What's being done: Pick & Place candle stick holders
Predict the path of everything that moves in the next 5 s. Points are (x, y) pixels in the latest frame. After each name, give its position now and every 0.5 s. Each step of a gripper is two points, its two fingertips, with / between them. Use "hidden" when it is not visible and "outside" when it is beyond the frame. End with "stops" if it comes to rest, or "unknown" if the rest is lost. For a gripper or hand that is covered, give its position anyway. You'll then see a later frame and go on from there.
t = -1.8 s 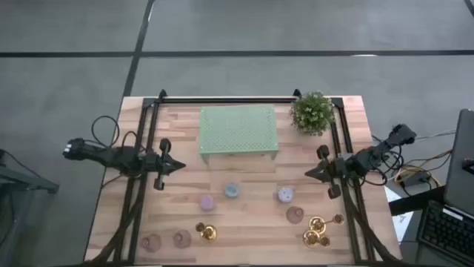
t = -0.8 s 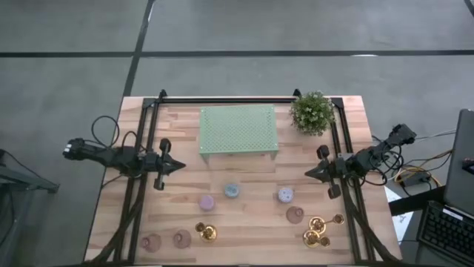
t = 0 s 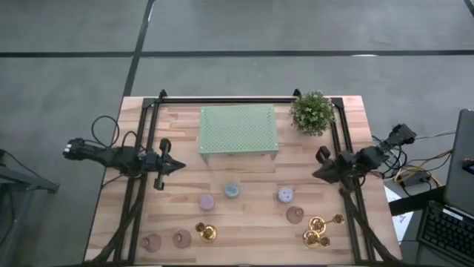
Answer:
robot's right gripper: (314, 176)/(314, 176) (348, 198)/(348, 198) (342, 207)/(337, 203) (347, 235)/(335, 229) (343, 232)/(332, 226) (345, 232)/(334, 226) (324, 218)/(314, 207) (340, 221)/(325, 207) (347, 229)/(333, 218) (342, 230)/(330, 220) (336, 231)/(326, 221)

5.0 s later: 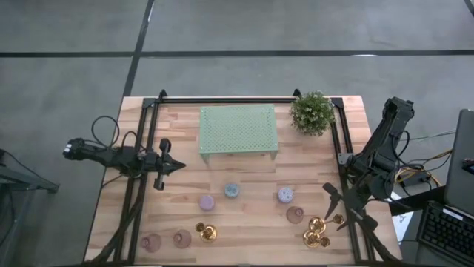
tall gold candlestick holder: (324, 223) (329, 225) (325, 215) (322, 205) (319, 189) (315, 157) (303, 140) (282, 120) (267, 103) (266, 100) (264, 97)
robot's right gripper: (336, 231)/(326, 221) (334, 228)/(329, 223) (332, 226)/(326, 221) (325, 213)/(321, 207) (323, 181)/(321, 174) (323, 145)/(324, 139) (304, 129)/(306, 125) (279, 103)/(282, 98) (262, 84)/(264, 81) (260, 77)/(263, 74) (260, 77)/(263, 74)

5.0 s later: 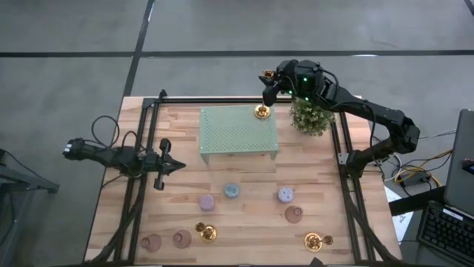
robot's right gripper: (260, 77)/(263, 74) (259, 80)/(263, 76) (260, 83)/(264, 78) (261, 89)/(269, 79) (273, 106)/(281, 96) (280, 141)/(283, 131) (293, 165)/(293, 164) (294, 185)/(294, 185) (303, 179)/(303, 179) (306, 174)/(306, 174) (305, 174)/(305, 174)

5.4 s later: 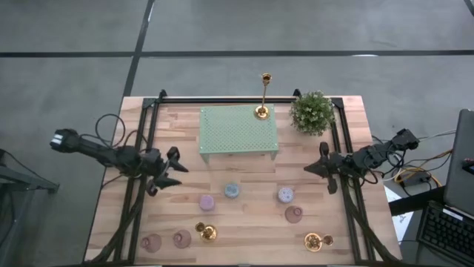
tall gold candlestick holder: (206, 231) (206, 231) (206, 231) (206, 232) (205, 232) (204, 233) (204, 232) (206, 228) (212, 221) (224, 206) (227, 166)
robot's left gripper: (191, 175)/(185, 186) (201, 194)/(192, 209) (206, 209)/(196, 224) (206, 211)/(196, 226) (214, 225)/(204, 240) (214, 227)/(205, 240) (212, 228)/(207, 235) (209, 230)/(208, 231) (216, 222)/(216, 223) (228, 203)/(228, 204) (235, 183)/(235, 185)

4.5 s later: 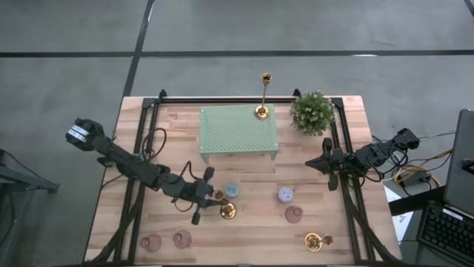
tall gold candlestick holder: (224, 205) (227, 163) (230, 120) (235, 107) (241, 100) stops
robot's left gripper: (229, 202)/(228, 203) (235, 180)/(235, 181) (233, 111)/(233, 112) (239, 89)/(240, 90) (244, 89)/(245, 90) (243, 87)/(243, 89) (242, 88)/(243, 89) (240, 91)/(242, 95) (234, 96)/(240, 105) (232, 116)/(236, 129) (221, 158)/(220, 169)

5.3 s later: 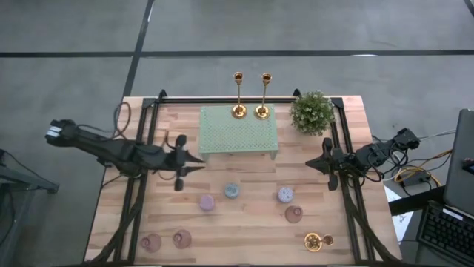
robot's left gripper: (204, 162)/(204, 167) (191, 173)/(191, 173) (190, 180)/(190, 180) (209, 186)/(207, 189) (227, 190)/(224, 197) (243, 196)/(241, 203) (257, 201)/(255, 208) (263, 200)/(260, 207) (276, 201)/(274, 208) (287, 207)/(284, 214) (294, 207)/(291, 213)

